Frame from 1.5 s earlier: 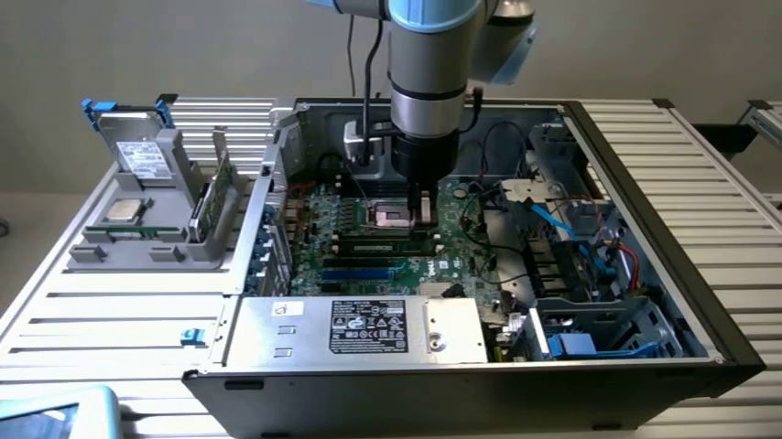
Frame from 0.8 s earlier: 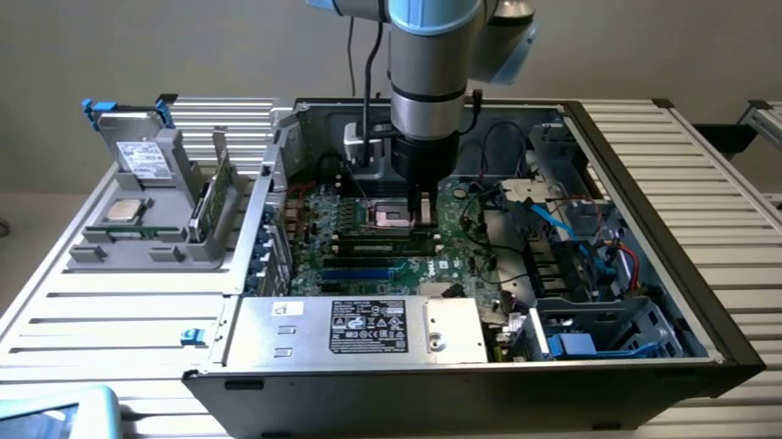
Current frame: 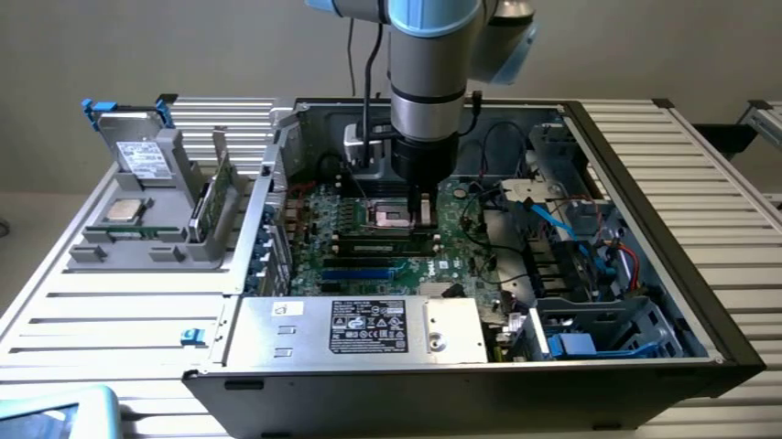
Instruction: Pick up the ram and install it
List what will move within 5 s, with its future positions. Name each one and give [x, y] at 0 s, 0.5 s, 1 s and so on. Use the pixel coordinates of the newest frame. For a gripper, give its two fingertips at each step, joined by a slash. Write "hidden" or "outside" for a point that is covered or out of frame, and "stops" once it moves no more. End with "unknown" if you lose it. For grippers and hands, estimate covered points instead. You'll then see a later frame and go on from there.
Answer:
black robot gripper: [418, 238]/[418, 234] [415, 237]/[415, 233] [408, 236]/[408, 233] [396, 236]/[396, 232] [384, 235]/[384, 232] [378, 237]/[378, 234] [377, 239]/[377, 236] [380, 240]/[380, 237] stops

